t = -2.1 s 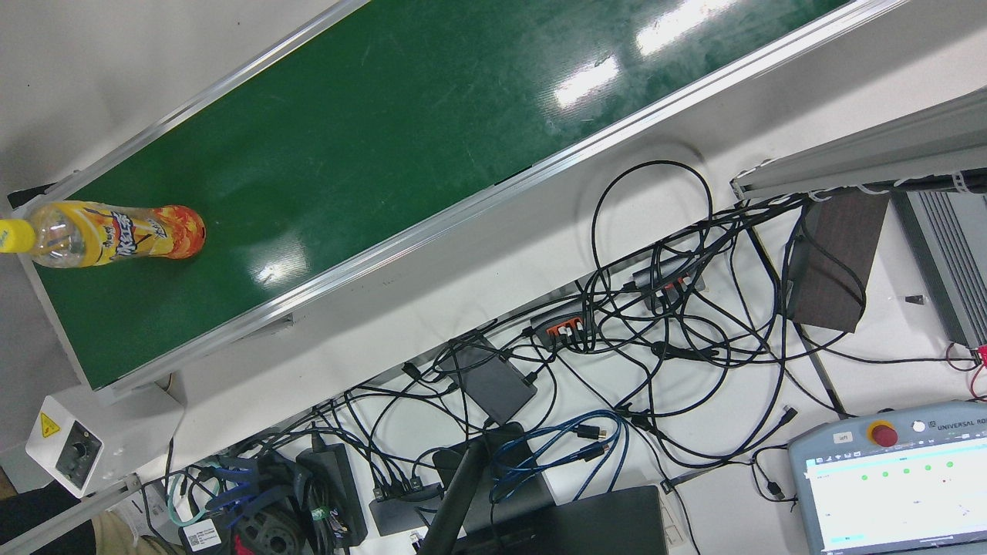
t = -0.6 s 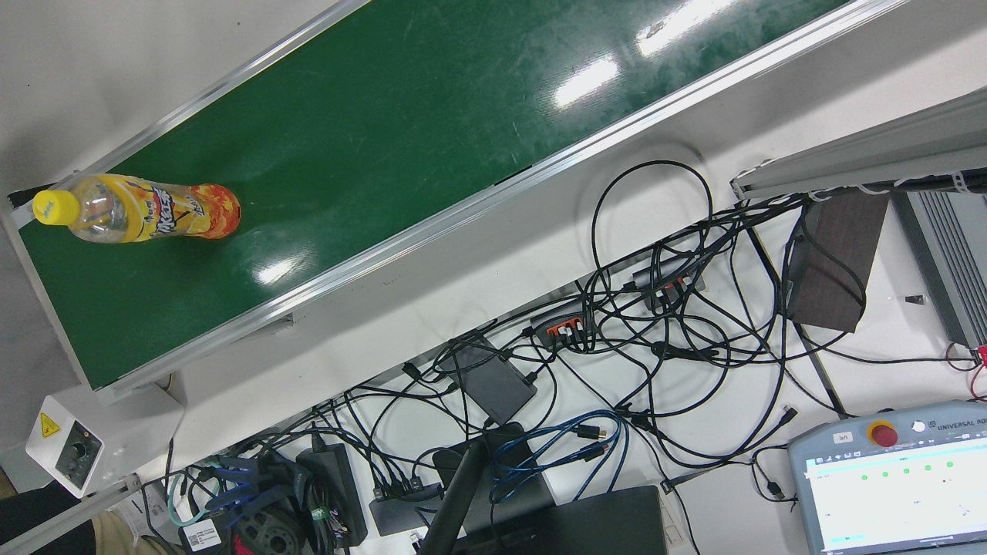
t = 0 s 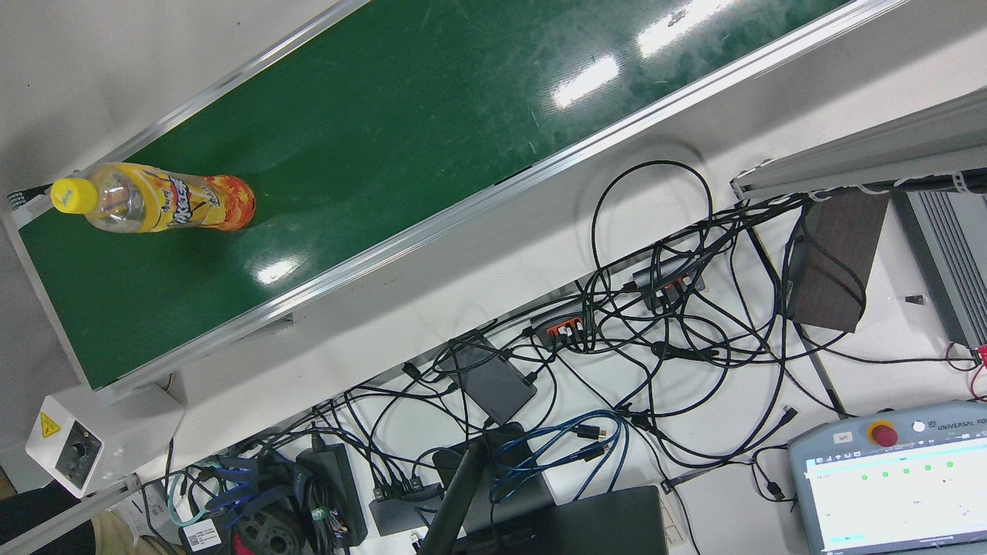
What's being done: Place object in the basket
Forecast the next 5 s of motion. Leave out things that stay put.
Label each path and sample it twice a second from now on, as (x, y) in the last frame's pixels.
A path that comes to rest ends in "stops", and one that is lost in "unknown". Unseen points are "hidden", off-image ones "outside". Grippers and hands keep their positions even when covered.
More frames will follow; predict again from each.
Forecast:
iced tea bottle with yellow cap: (157, 199) (172, 190) (187, 182) (202, 172) (216, 163) (231, 154) (247, 144) (263, 135) (280, 125) (296, 115) (312, 105)

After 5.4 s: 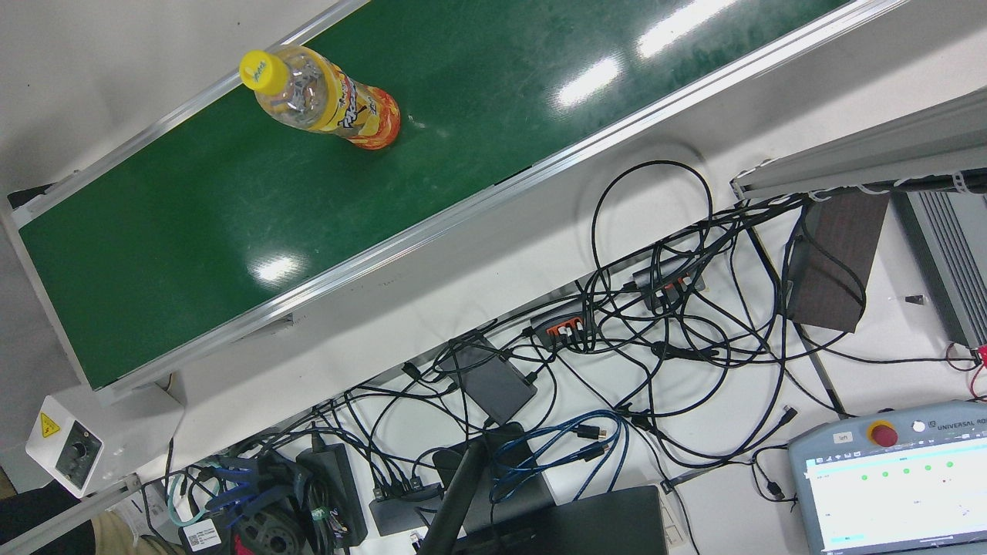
iced tea bottle with yellow cap: (324, 97) (340, 87) (358, 76) (376, 65) (395, 54) (414, 43) (433, 33) (452, 23) (470, 13) (489, 6) (508, 1)

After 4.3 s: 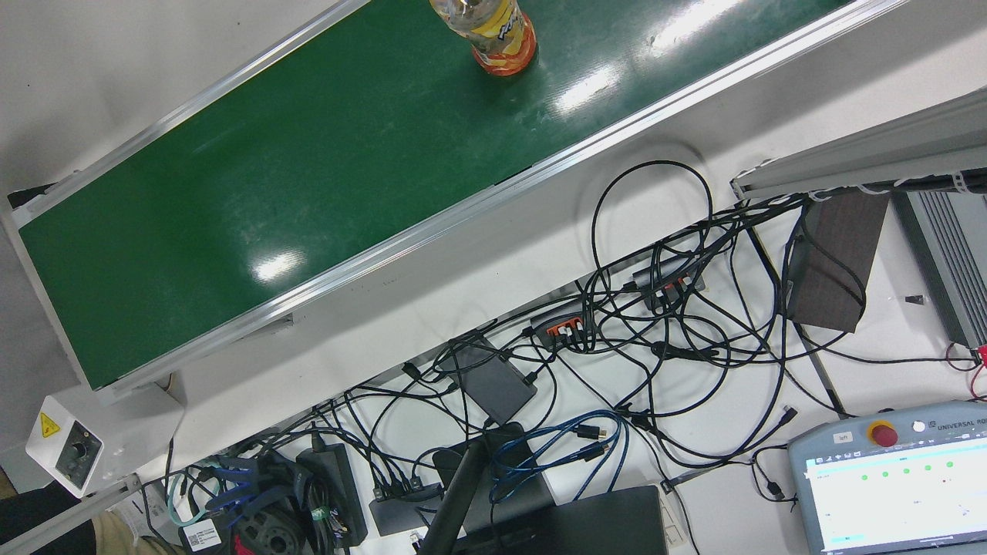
iced tea bottle with yellow cap: (480, 8) (499, 3) (518, 0) (538, 0) (558, 0) (578, 0) (598, 0) (614, 0) hidden hidden hidden

